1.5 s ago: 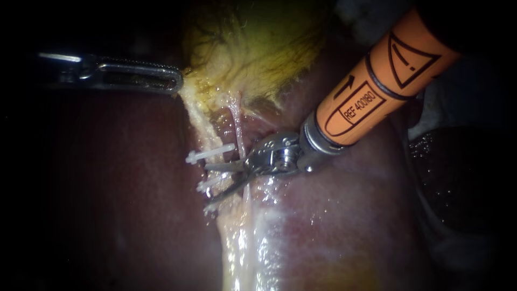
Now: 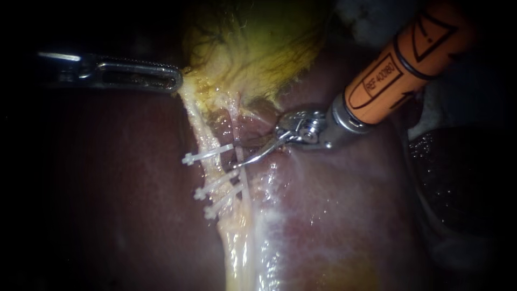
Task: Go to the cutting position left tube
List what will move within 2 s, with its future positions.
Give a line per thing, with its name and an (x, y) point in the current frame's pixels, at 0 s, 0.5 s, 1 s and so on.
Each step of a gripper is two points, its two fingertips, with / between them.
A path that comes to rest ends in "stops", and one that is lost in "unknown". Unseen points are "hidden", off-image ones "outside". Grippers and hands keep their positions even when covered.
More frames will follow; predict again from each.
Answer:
cream-colored tube (cystic duct): (216, 172) (216, 172) (209, 173) (198, 173) (195, 172)
white surgical clip: (207, 154) (207, 154) (200, 156) (188, 155) (182, 148)
white surgical clip: (216, 184) (216, 184) (211, 186) (200, 187) (194, 183)
white surgical clip: (224, 201) (224, 201) (220, 202) (212, 200) (208, 196)
right scissors gripper: (233, 145)/(233, 169) (217, 155)/(213, 174) (190, 164)/(194, 188) (160, 167)/(178, 197) (147, 162)/(165, 194)

